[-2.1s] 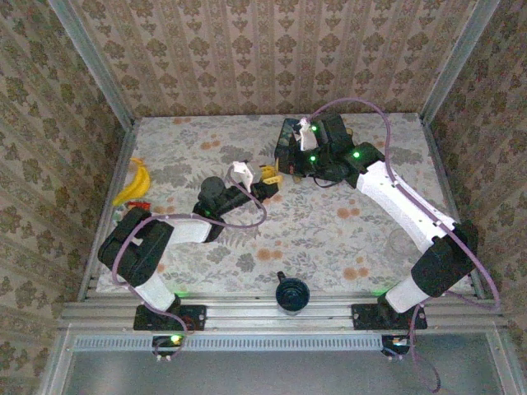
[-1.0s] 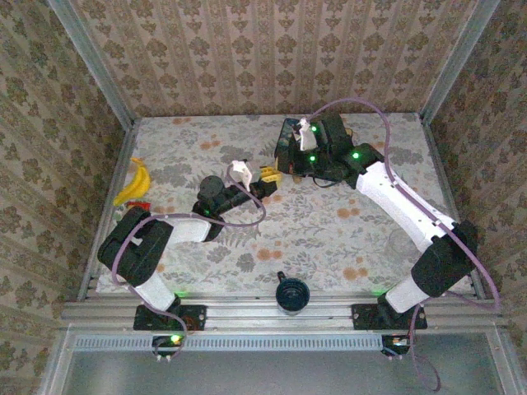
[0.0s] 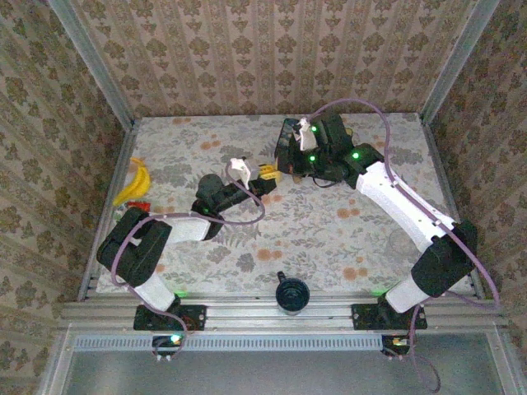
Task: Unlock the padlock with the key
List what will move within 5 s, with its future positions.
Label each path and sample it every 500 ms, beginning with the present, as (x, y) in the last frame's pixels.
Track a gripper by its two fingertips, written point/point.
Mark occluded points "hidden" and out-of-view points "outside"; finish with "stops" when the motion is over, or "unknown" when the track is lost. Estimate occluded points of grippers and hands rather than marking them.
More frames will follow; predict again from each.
small silver key: (278, 172) (276, 172) (276, 186) (273, 213) (272, 211) (271, 208) (272, 203) (272, 186) (272, 175) stops
robot's left gripper: (279, 170)/(280, 172) (278, 173)/(278, 173) (277, 191)/(277, 191) (273, 218)/(273, 218) (272, 216)/(272, 216) (272, 215)/(272, 215) (265, 204)/(265, 213) (251, 175)/(258, 187) (261, 170)/(265, 175) (263, 168)/(265, 171) (261, 163)/(265, 169)
robot's right gripper: (276, 166)/(277, 166) (277, 167)/(278, 167) (288, 177)/(292, 174) (271, 197)/(275, 190) (269, 208)/(273, 201) (268, 210)/(270, 205) (272, 204)/(272, 203) (277, 182)/(277, 182) (275, 172)/(275, 171) stops

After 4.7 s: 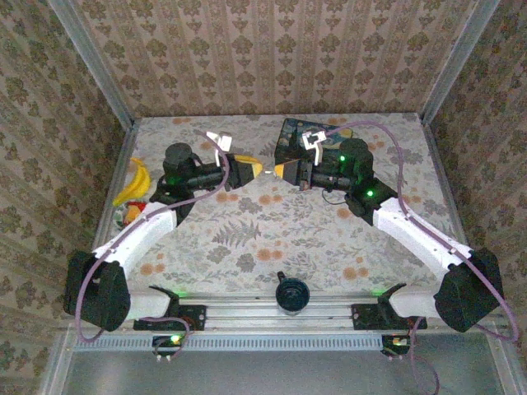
small silver key: (271, 172) (272, 171) (271, 172) (271, 172) (271, 172) (272, 171) (272, 172) (272, 173) (275, 172) (301, 167) (356, 185)
robot's left gripper: (258, 163)/(262, 167) (268, 168)/(271, 174) (272, 168)/(273, 170) (272, 170)/(272, 170) (271, 171)/(271, 171) (271, 170)/(271, 170) (271, 170)/(271, 170) (271, 172)/(271, 172) (271, 171)/(271, 172) (249, 143)/(264, 152) (250, 140)/(274, 141)
robot's right gripper: (275, 169)/(276, 169) (275, 168)/(276, 168) (275, 168)/(275, 168) (274, 170)/(276, 170) (272, 173)/(274, 172) (272, 177)/(274, 176) (272, 178)/(274, 176) (272, 178)/(275, 176) (273, 177)/(273, 177) (304, 167)/(304, 167) (366, 173)/(367, 174)

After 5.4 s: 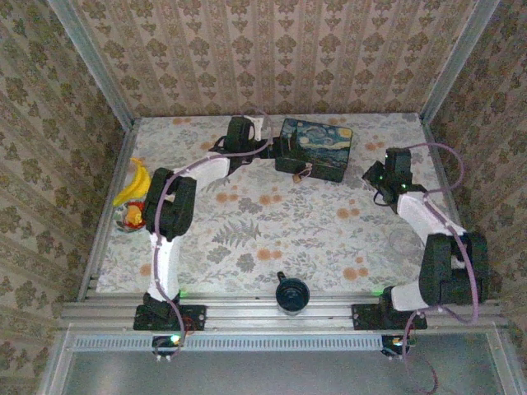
Starry Night tin box: (314, 150) (314, 150) (307, 150) (291, 150) (265, 160) (248, 169) stops
brass padlock: (301, 175) (301, 175) (297, 177) (288, 180) (273, 188) (262, 198) (262, 198) (262, 198) hidden hidden hidden
robot's left gripper: (267, 146)/(287, 145) (264, 144)/(280, 141) (273, 152)/(285, 149) (259, 154)/(268, 152) (228, 174)/(239, 171) (215, 188)/(233, 181) (208, 195)/(233, 188) (239, 215)/(265, 214) (239, 209)/(265, 206) (239, 199)/(265, 197) (239, 199)/(266, 198)
robot's right gripper: (374, 172)/(374, 173) (366, 163)/(366, 164) (349, 162)/(349, 162) (331, 159)/(332, 159) (301, 164)/(301, 165) (290, 168)/(290, 168) (310, 167)/(310, 167) (326, 189)/(327, 189) (334, 189)/(334, 189) stops

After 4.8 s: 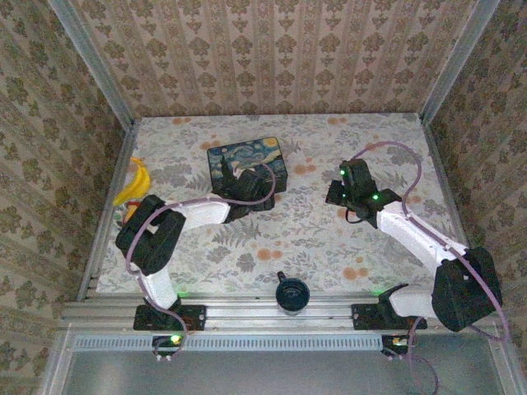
small silver key: hidden hidden hidden hidden hidden hidden hidden hidden hidden (315, 214) (305, 216)
robot's left gripper: (240, 198)/(267, 197) (235, 206)/(259, 205) (235, 207)/(264, 207) (245, 202)/(270, 201) (243, 196)/(267, 192) (238, 205)/(257, 202) (241, 204)/(258, 202) (245, 202)/(257, 201) (248, 202)/(255, 201) (256, 201)/(262, 200) (271, 201)/(277, 198)
robot's right gripper: (335, 190)/(335, 190) (336, 190)/(336, 190) (334, 191)/(335, 191) (334, 192)/(335, 193) (330, 193)/(331, 193) (329, 193)/(329, 193) (329, 192)/(329, 192) (328, 192)/(329, 192) (327, 202)/(327, 202) (318, 217)/(318, 217) (308, 217)/(308, 217)

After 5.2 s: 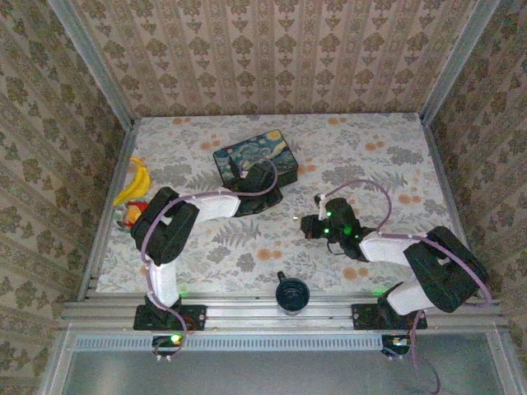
brass padlock: hidden hidden hidden hidden (282, 200) (283, 199) (284, 197) (284, 196) (285, 193) stops
small silver key: (298, 218) (292, 216) (292, 213) (292, 210) (292, 207) (292, 206) (292, 204) (293, 202) (294, 198) stops
robot's left gripper: (273, 200)/(278, 197) (275, 199)/(281, 196) (281, 201)/(286, 198) (283, 200)/(288, 197) (283, 200)/(288, 196) (285, 198)/(289, 194) (285, 197)/(290, 193) (286, 197)/(290, 192) (286, 194)/(291, 189) (287, 189)/(291, 185) (289, 190)/(293, 186)
robot's right gripper: (301, 222)/(302, 222) (292, 219)/(293, 219) (292, 218)/(293, 218) (292, 215)/(292, 215) (294, 211)/(294, 211) (294, 210)/(295, 210) (295, 208)/(296, 208) (296, 206)/(296, 206) (296, 203)/(296, 203) (295, 199)/(295, 199) (291, 202)/(292, 202)

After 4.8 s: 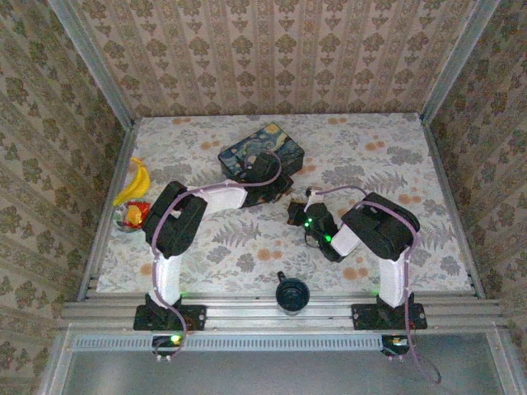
Starry Night tin box: (261, 159) (265, 160) (269, 163) stops
small silver key: (291, 198) (296, 193) (306, 207) (304, 207) (301, 207) (301, 210) (302, 212) (300, 211) (298, 208) stops
robot's left gripper: (287, 189)/(291, 185) (289, 191)/(294, 186) (293, 196)/(297, 191) stops
robot's right gripper: (291, 202)/(292, 202) (296, 196)/(296, 196) (305, 210)/(306, 210) (302, 211)/(302, 211) (302, 214)/(302, 214) (297, 210)/(297, 210) (300, 219)/(300, 219) (298, 218)/(298, 219) (296, 217)/(296, 217) stops

